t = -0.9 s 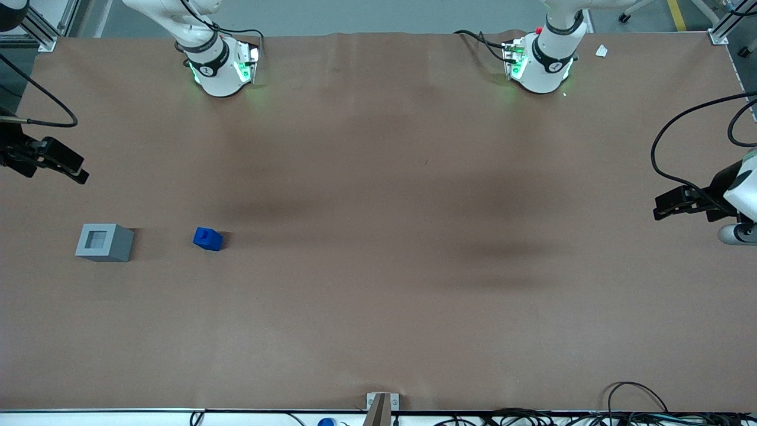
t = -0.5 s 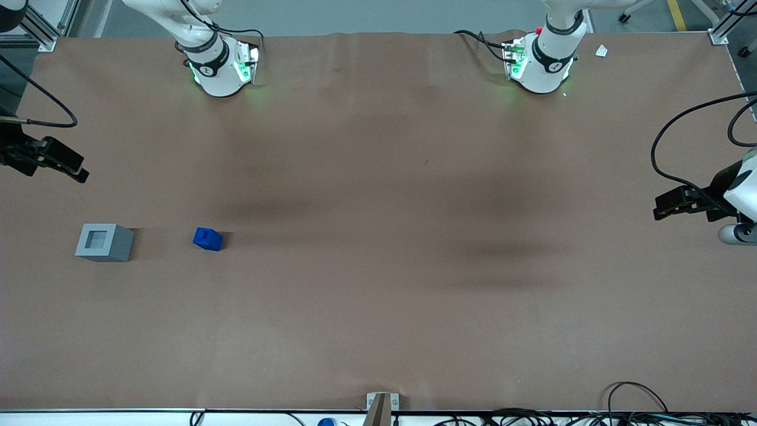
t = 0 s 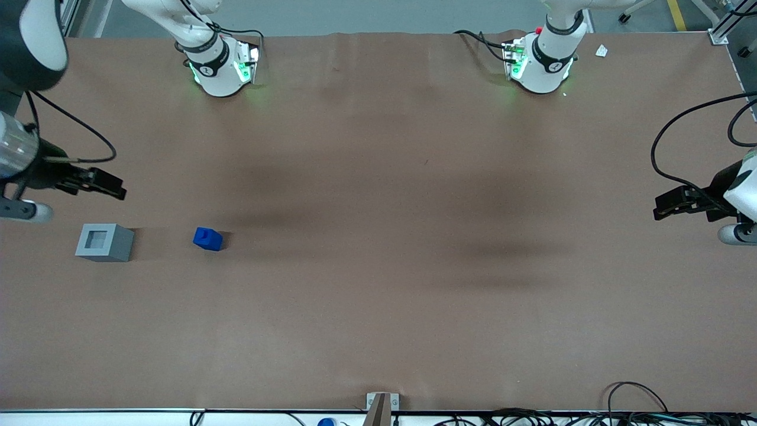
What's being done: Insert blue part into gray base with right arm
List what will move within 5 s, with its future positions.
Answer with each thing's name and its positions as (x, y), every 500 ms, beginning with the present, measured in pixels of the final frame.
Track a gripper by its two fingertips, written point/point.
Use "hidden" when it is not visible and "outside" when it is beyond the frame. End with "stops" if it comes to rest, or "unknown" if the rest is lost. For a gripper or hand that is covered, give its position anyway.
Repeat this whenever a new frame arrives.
blue part: (208, 239) (208, 239) (208, 239) (208, 239) (208, 239) (208, 239) (208, 239) (190, 240) (172, 241) (135, 236) (97, 230)
gripper: (79, 190)/(122, 194) (117, 209)/(156, 212) (151, 222)/(185, 224) (177, 235)/(209, 238) (187, 237)/(217, 240) (189, 235)/(217, 239) (196, 236)/(213, 239) (195, 238)/(211, 240) (160, 239)/(178, 240) (94, 232)/(113, 231) (60, 226)/(79, 225)

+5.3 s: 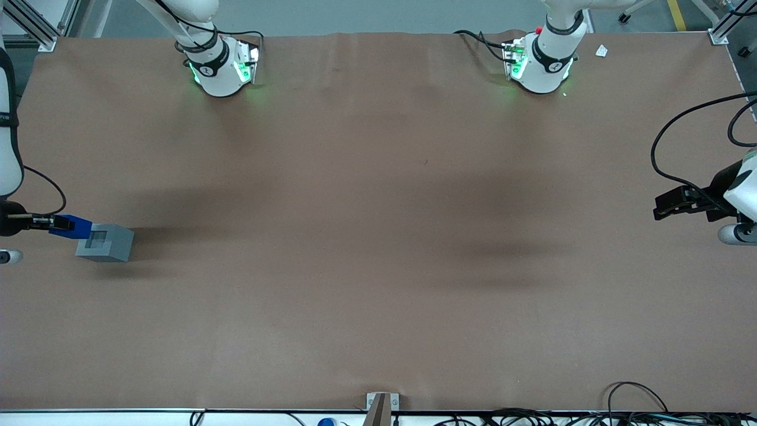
blue part: (72, 226) (82, 230) (86, 232) stops
gripper: (56, 226)/(74, 226) (66, 231)/(83, 232) (73, 231)/(90, 231) (70, 231)/(88, 231) (70, 231)/(88, 231) (71, 232)/(88, 232) (74, 233)/(91, 233) (74, 236)/(92, 236) (75, 237)/(94, 237) (65, 237)/(98, 237) (37, 231)/(79, 229)

